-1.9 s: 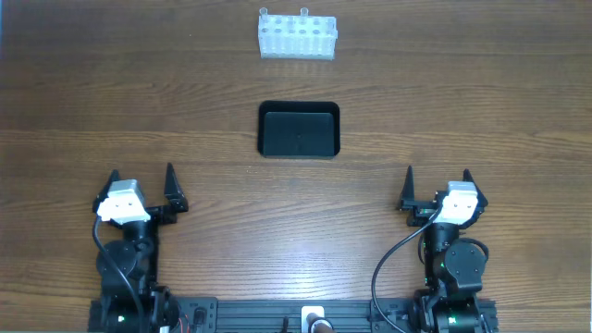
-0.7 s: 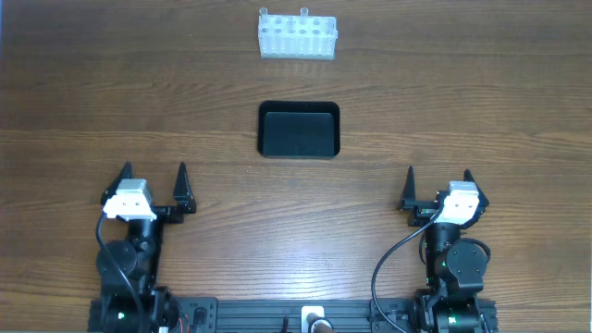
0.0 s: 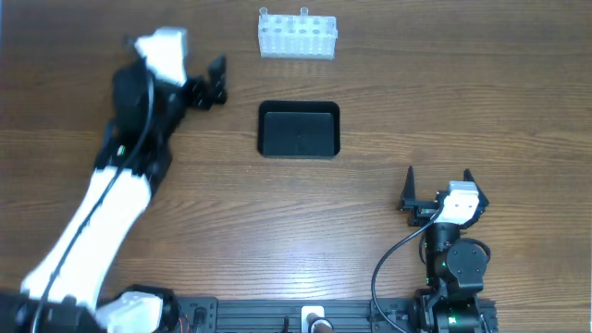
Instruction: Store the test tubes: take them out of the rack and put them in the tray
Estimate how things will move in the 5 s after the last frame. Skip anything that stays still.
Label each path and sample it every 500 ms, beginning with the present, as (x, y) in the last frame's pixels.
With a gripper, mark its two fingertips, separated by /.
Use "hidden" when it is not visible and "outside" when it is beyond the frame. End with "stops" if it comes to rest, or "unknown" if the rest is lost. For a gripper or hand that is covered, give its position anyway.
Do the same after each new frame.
clear test tube: (265, 27) (265, 27) hidden hidden hidden hidden hidden hidden (273, 81) (273, 97) (273, 120)
left gripper: (164, 52)/(224, 56) (220, 6)/(272, 9) (235, 0)/(282, 0) (247, 6)/(273, 8) (257, 9)/(270, 10) (261, 10)/(269, 11) (260, 10)/(268, 11) (254, 6)/(263, 7) (259, 36)/(268, 36) (269, 82)/(278, 82) (269, 104)/(278, 104)

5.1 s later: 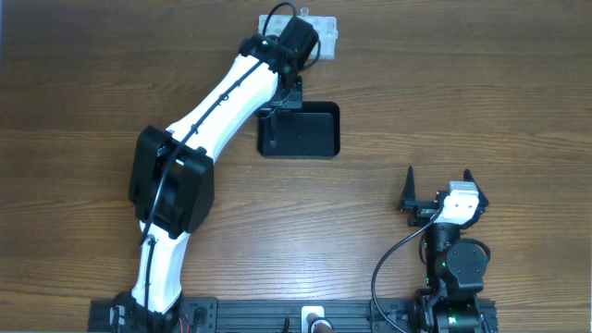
clear test tube: (273, 124) (272, 132) (280, 133) (276, 133) stops
clear test tube: hidden hidden hidden hidden hidden hidden hidden hidden hidden (289, 101) (287, 121)
left gripper: (269, 107)/(278, 107) (258, 114)/(288, 113) (269, 44)/(299, 45) (278, 27)/(301, 28) (282, 24)/(300, 25) (284, 25)/(297, 25) (287, 25)/(295, 25) (283, 16)/(291, 16) (280, 33)/(289, 33) (285, 86)/(293, 86) (279, 100)/(293, 100)

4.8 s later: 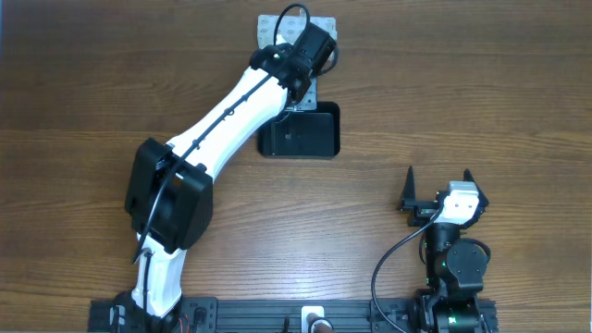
clear test tube: (288, 117) (287, 127) (285, 133) stops
left gripper: (284, 101)/(292, 101) (272, 98)/(294, 99) (196, 57)/(245, 56) (130, 91)/(191, 91) (141, 156)/(194, 158) (147, 166)/(198, 168) stops
right gripper: (411, 166)/(467, 168) (411, 166)/(467, 168) (411, 166)/(467, 168) (411, 166)/(467, 168) (411, 166)/(467, 168) (411, 166)/(467, 168) (411, 166)/(467, 168) (412, 164)/(469, 167) (405, 125)/(464, 127) (336, 73)/(396, 69) (281, 31)/(333, 26)

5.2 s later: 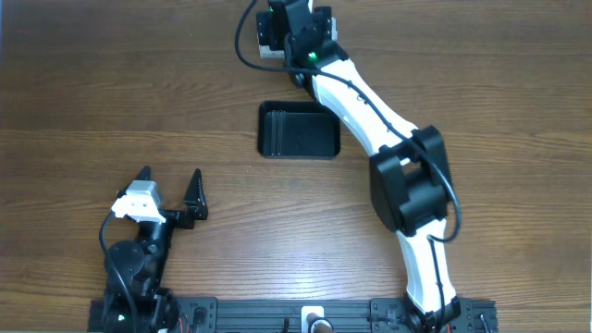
clear test tube: hidden hidden hidden hidden hidden hidden (313, 76) (305, 102) (300, 123) (298, 128) (297, 133)
right gripper: (271, 15)/(319, 11) (282, 15)/(315, 12) (293, 15)/(312, 14) (297, 14)/(310, 14) (300, 14)/(308, 14) (300, 0)/(308, 0) (306, 44)/(315, 44) (301, 87)/(310, 87) (298, 84)/(316, 83) (301, 49)/(334, 48) (303, 15)/(352, 13)

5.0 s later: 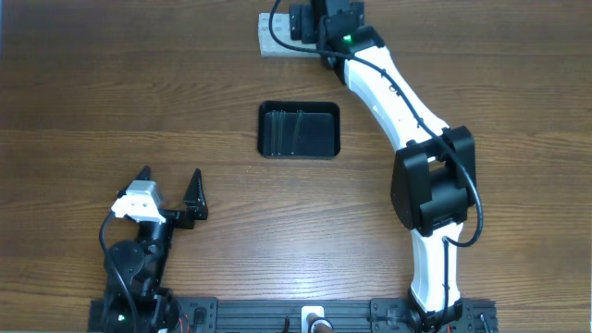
clear test tube: hidden hidden hidden hidden hidden (329, 79) (319, 118) (317, 129) (315, 134) (321, 135) (322, 136)
right gripper: (303, 15)/(352, 13) (313, 17)/(346, 16) (323, 20)/(340, 19) (328, 21)/(337, 21) (337, 4)/(346, 4) (329, 51)/(338, 51) (316, 102)/(324, 102) (313, 113)/(324, 113) (305, 110)/(330, 111) (344, 84)/(388, 84) (403, 83)/(468, 82)

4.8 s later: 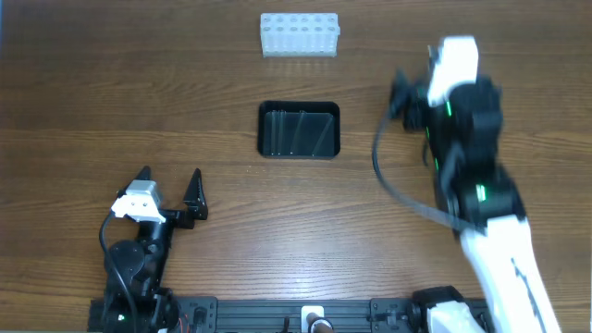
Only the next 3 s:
right gripper: (401, 69)/(467, 67) (407, 104)/(470, 105) (413, 139)/(474, 143) (415, 164)/(472, 168) stops

